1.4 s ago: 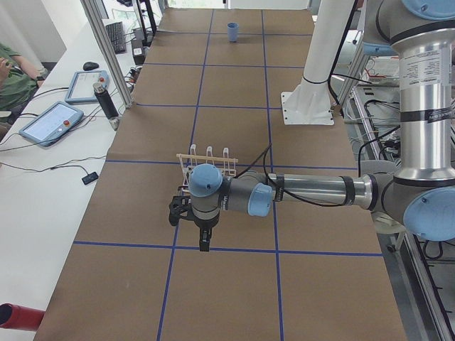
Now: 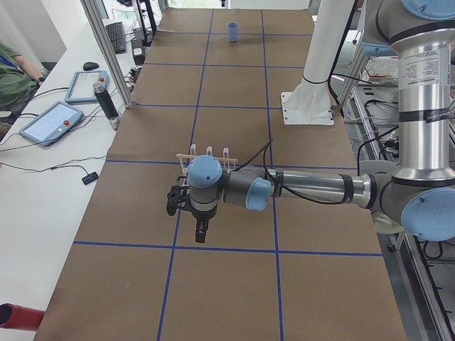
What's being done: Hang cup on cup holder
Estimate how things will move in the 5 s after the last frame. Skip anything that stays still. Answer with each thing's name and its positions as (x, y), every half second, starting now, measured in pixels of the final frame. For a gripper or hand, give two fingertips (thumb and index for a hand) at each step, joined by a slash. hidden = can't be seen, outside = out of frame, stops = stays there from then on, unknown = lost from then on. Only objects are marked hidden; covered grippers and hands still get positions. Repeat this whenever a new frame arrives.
light blue cup: (232, 32) (232, 32) (232, 32) (232, 32) (232, 32) (233, 32) (233, 31) (231, 27) (227, 21) (222, 15) (225, 12)
person's left-side hand: outside outside outside outside (30, 84)/(36, 89) (28, 83)/(35, 88) (23, 78)/(28, 83) (19, 74)/(24, 80) (16, 72)/(21, 78) (14, 71)/(19, 77) (14, 80)/(18, 86)
robot's left gripper: (201, 239)/(206, 214) (199, 235)/(204, 211) (198, 233)/(203, 209) (197, 232)/(202, 208) (197, 231)/(202, 208) (197, 232)/(202, 208) (197, 232)/(202, 208) (192, 227)/(198, 203) (179, 205)/(184, 182) (180, 162)/(183, 140) (188, 117)/(187, 94)
robot's right gripper: (222, 9)/(220, 3) (228, 18)/(226, 12) (233, 23)/(230, 17) (234, 25)/(232, 19) (231, 28)/(229, 22) (231, 30)/(229, 25) (232, 30)/(232, 30) (229, 26)/(229, 26) (215, 19)/(215, 20) (216, 17)/(216, 17) (226, 14)/(226, 14)

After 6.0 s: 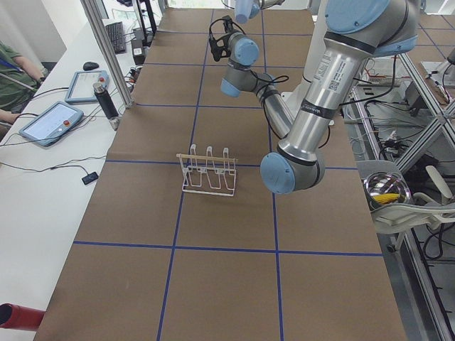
robot's left gripper: (230, 45)/(225, 24) (242, 29)/(236, 9) (245, 24)/(239, 4) (248, 22)/(242, 1) (250, 21)/(244, 1) (251, 20)/outside (250, 18)/(245, 1) (251, 17)/(246, 2) (253, 17)/(248, 2) (253, 17)/(248, 3) (248, 23)/(244, 9)
robot's right gripper: (241, 14)/(241, 15) (243, 11)/(243, 12) (245, 12)/(245, 13) (246, 12)/(245, 13) (246, 13)/(246, 14) (247, 14)/(247, 15) (248, 13)/(248, 14) (248, 14)/(247, 15) (249, 8)/(246, 20) (250, 4)/(244, 22) (237, 4)/(233, 20)

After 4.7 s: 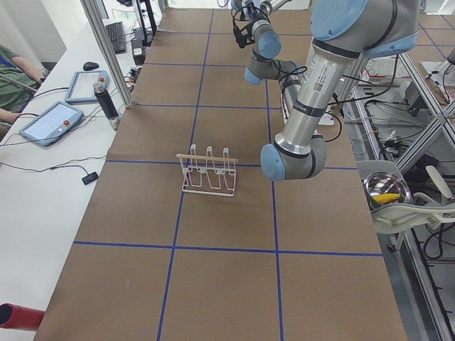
light blue cup: (239, 4) (237, 5) (233, 14) (223, 45) (213, 76) (206, 99) (203, 114) (191, 122) (184, 130) (186, 136) (188, 142)
robot's left gripper: (252, 19)/(248, 5) (242, 28)/(239, 13) (224, 45)/(223, 29) (213, 58)/(213, 42) (208, 78)/(210, 66) (206, 99)/(209, 89) (199, 111)/(201, 102) (184, 121)/(186, 111) (179, 129)/(181, 119) (181, 134)/(183, 124) (184, 140)/(186, 130)
robot's right gripper: (247, 4)/(242, 21) (224, 3)/(220, 17) (195, 7)/(192, 13) (184, 8)/(183, 6) (182, 6)/outside (194, 8)/outside (204, 9)/(202, 2) (209, 9)/(207, 2) stops

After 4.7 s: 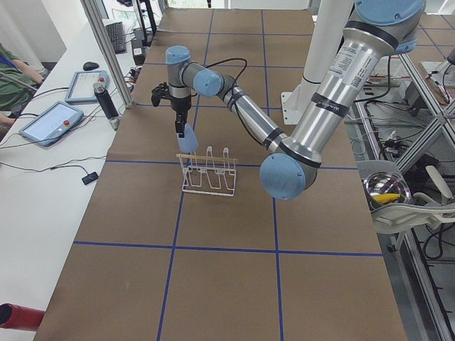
light blue cup: (187, 139) (189, 144) (192, 150) (194, 155) hidden hidden hidden hidden (194, 155) stops
person's left-side hand: (15, 119)/(13, 126) (15, 119)/(13, 126) (15, 119)/(13, 125) (15, 119)/(13, 125) (17, 116)/(16, 121) (20, 112)/(19, 117) outside outside outside outside outside
robot's left gripper: (182, 137)/(184, 127) (186, 143)/(188, 133) (184, 151)/(187, 140) (183, 151)/(187, 135) (170, 164)/(177, 147) (176, 206)/(184, 185) (191, 238)/(199, 215) (193, 249)/(200, 225) (193, 250)/(199, 225) stops
robot's right gripper: (209, 10)/(208, 4) (209, 10)/(208, 4) (210, 11)/(208, 4) (211, 11)/(210, 5) (212, 11)/(211, 5) (216, 11)/(215, 5) (220, 6)/(221, 1) (225, 4)/outside stops

